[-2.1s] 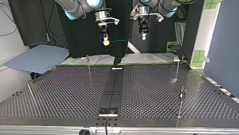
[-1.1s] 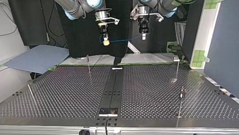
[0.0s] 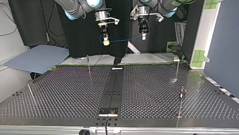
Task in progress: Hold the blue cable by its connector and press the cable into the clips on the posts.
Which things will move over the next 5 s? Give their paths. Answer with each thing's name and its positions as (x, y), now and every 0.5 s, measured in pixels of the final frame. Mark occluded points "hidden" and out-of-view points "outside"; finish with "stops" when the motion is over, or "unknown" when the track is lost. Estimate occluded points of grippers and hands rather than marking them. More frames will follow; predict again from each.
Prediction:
blue cable: (139, 37) (139, 37) (139, 37) (139, 37) (139, 37) (139, 36) (139, 34) (138, 32) (137, 37) (137, 43) (139, 53)
robot's left gripper: (144, 39) (144, 39) (144, 39) (144, 39) (144, 39) (144, 39) (138, 36) (138, 34) (136, 39) (139, 47) (144, 58)
robot's right gripper: (107, 43) (107, 43) (107, 43) (107, 43) (107, 43) (107, 43) (109, 31) (107, 31) (104, 35) (105, 45) (103, 53)

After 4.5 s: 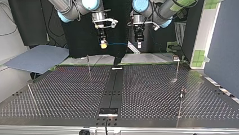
blue cable: (137, 43) (139, 53) (143, 60) (149, 63) (155, 66) (162, 68) (167, 74) (170, 78) (170, 81) (170, 82) (169, 84)
robot's left gripper: (139, 47) (144, 58) (155, 64) (164, 66) (170, 67) (182, 71) (191, 79) (198, 87) (203, 89) (200, 92) (202, 93)
robot's right gripper: (105, 45) (103, 53) (103, 57) (110, 61) (116, 61) (121, 64) (127, 68) (128, 75) (128, 75) (124, 77) (121, 79)

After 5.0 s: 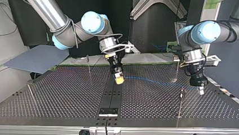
blue cable: (169, 84) (167, 85) (167, 86) (167, 88) (168, 88) (167, 93) (167, 93) (166, 94) (166, 92) (165, 87) (164, 82)
robot's left gripper: (202, 93) (201, 96) (205, 99) (206, 105) (210, 112) (205, 112) (203, 110) (203, 105) (199, 102) (200, 96) (192, 85)
robot's right gripper: (121, 79) (116, 82) (111, 85) (112, 90) (113, 93) (111, 97) (111, 97) (112, 96) stops

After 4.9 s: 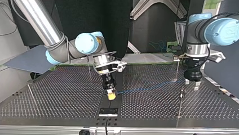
blue cable: (165, 83) (163, 80) (163, 80) (163, 82) (163, 81) (163, 81) (162, 81) (159, 79) (155, 76) (146, 72) (136, 67)
robot's left gripper: (192, 86) (188, 81) (188, 83) (189, 86) (188, 85) (188, 84) (188, 84) (181, 82) (167, 77) (151, 72) (141, 68)

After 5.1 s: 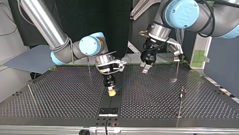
robot's left gripper: (143, 68) (153, 72) (155, 72) (156, 73) (152, 74) (151, 74) (147, 76) (143, 75) (142, 75) (138, 78) (136, 77)
robot's right gripper: (113, 91) (113, 91) (116, 90) (117, 86) (116, 87) stops

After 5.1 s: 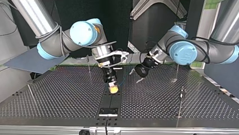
blue cable: (130, 63) (131, 63) (131, 63) (131, 63) (131, 63) (131, 63) (132, 63) (132, 64) (135, 65) (142, 68) (146, 70)
robot's left gripper: (135, 78) (132, 79) (128, 75) (126, 77) (125, 81) (124, 81) (122, 80) (124, 81) (129, 83) (138, 84) (146, 85)
robot's right gripper: (115, 88) (115, 88) (115, 87) (116, 87) (116, 87) (116, 87) (117, 87) (117, 87) (116, 87) (116, 85) (120, 83)

